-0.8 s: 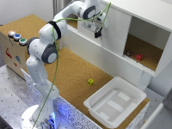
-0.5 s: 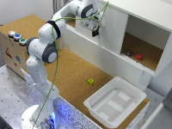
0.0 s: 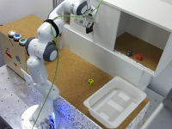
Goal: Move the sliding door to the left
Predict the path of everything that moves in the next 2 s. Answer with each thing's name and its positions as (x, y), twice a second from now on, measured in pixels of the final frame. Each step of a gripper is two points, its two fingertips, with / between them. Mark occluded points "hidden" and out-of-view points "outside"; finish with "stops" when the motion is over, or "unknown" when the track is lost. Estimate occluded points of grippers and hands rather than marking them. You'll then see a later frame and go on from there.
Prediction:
white sliding door: (94, 20) (89, 18) (85, 16) stops
gripper: (89, 24)/(87, 23) (83, 20)/(81, 20) (82, 20)/(79, 19) (82, 20)/(78, 18) (83, 23)/(76, 20)

